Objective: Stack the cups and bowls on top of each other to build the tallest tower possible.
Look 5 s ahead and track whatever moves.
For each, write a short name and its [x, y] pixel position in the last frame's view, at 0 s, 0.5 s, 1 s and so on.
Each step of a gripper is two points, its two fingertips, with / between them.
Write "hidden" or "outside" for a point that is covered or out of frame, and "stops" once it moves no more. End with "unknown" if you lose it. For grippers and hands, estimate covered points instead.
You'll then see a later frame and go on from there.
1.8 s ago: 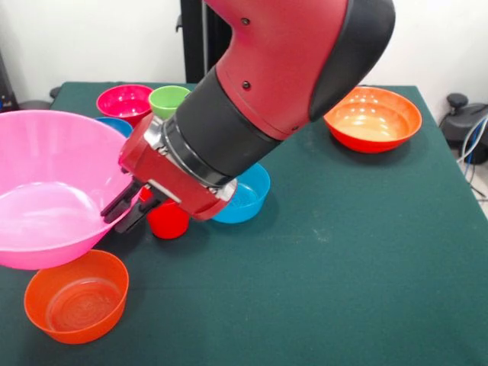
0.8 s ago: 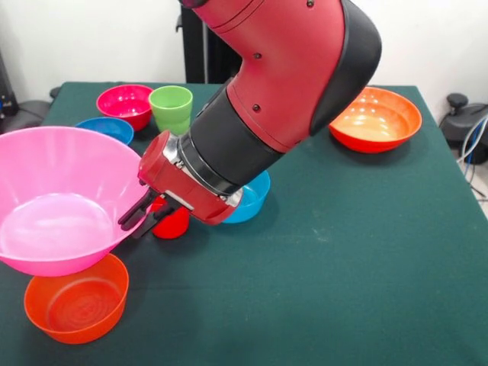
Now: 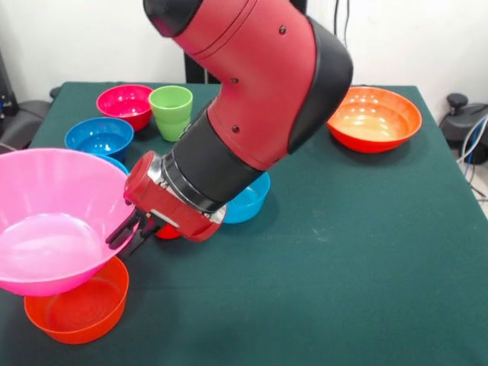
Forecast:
large pink bowl: [47, 221] [47, 244] [48, 242] [48, 235] [48, 230] [46, 237] [44, 243] [49, 248] [59, 257] [65, 260] [68, 258]
gripper: [123, 253]/[123, 253] [128, 266]/[128, 266] [130, 267]/[130, 267] [130, 266]/[130, 266] [124, 259]/[124, 259] [123, 266]/[123, 266] [122, 271]/[122, 271] [123, 275]/[123, 275] [137, 282]/[137, 282] [145, 283]/[145, 283] [148, 280]/[148, 280]

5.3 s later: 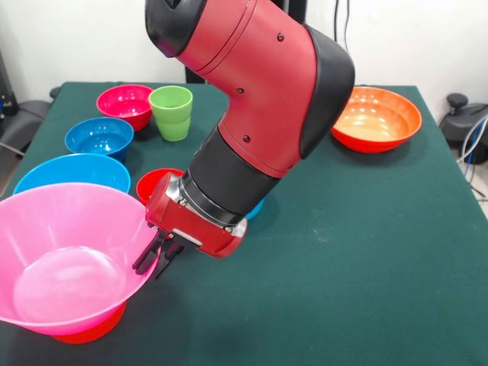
large pink bowl: [69, 258] [76, 256] [81, 253] [79, 252] [76, 253] stops
gripper: [150, 279]/[150, 279] [158, 277]/[158, 277] [163, 275]/[163, 275] [160, 274]/[160, 274] [160, 274]/[156, 272] [168, 278]/[136, 263] [161, 275]/[129, 259] [156, 262]/[123, 244] [162, 236]/[129, 216] [193, 226]/[159, 205] [224, 211]/[192, 192]

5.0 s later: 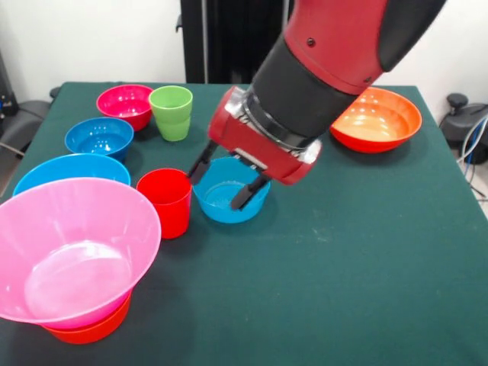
gripper: [224, 211]/[192, 192] [275, 180]/[245, 160] [301, 156]/[273, 134] [301, 157]/[273, 134] [289, 176]/[261, 153] [263, 167]/[237, 143] [251, 158]/[225, 133] [236, 152]/[210, 126] [210, 143]/[185, 117] [177, 126]/[153, 100] [162, 113]/[139, 88]

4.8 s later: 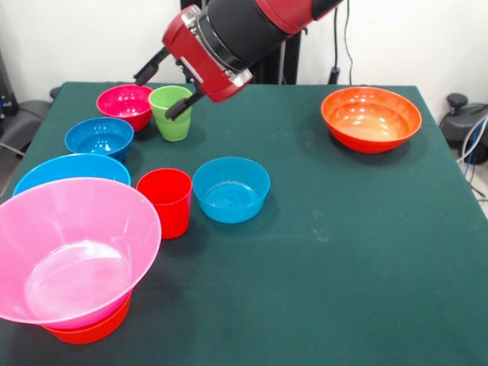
gripper: [163, 116]/[140, 90] [169, 114]/[147, 91] [176, 129]/[153, 107] [182, 170]/[157, 154] [181, 174]/[157, 159] [187, 172]/[162, 158] [194, 172]/[169, 159] [194, 170]/[169, 156] [188, 152]/[164, 136] [167, 130]/[141, 113] [146, 126]/[121, 109]

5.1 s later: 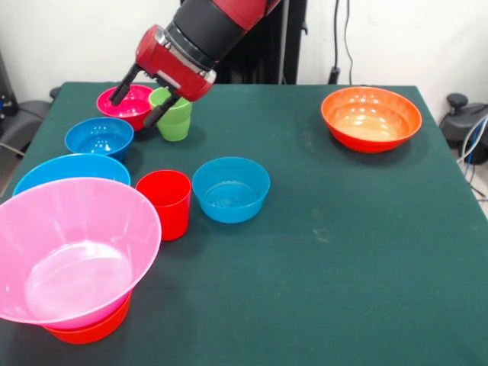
gripper: [145, 127]/[119, 110] [135, 129]/[111, 115] [131, 131]/[110, 118] [132, 135]/[112, 123] [135, 144]/[115, 133] [140, 154]/[119, 143] [141, 158]/[121, 147] [141, 160]/[120, 149] [141, 170]/[120, 159] [139, 179]/[118, 169] [130, 176]/[110, 165]

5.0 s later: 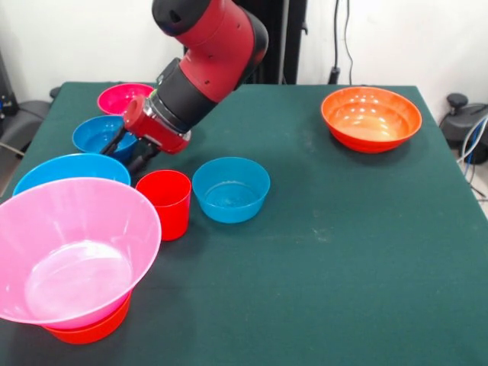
gripper: [130, 175]/[109, 165] [129, 172]/[108, 159] [139, 171]/[118, 159] [142, 167]/[121, 154] [144, 164]/[124, 150] [143, 164]/[122, 150] [138, 164]/[118, 150] [126, 162]/[105, 148] [134, 174]/[112, 161] [141, 178]/[119, 165] [147, 179]/[125, 167]

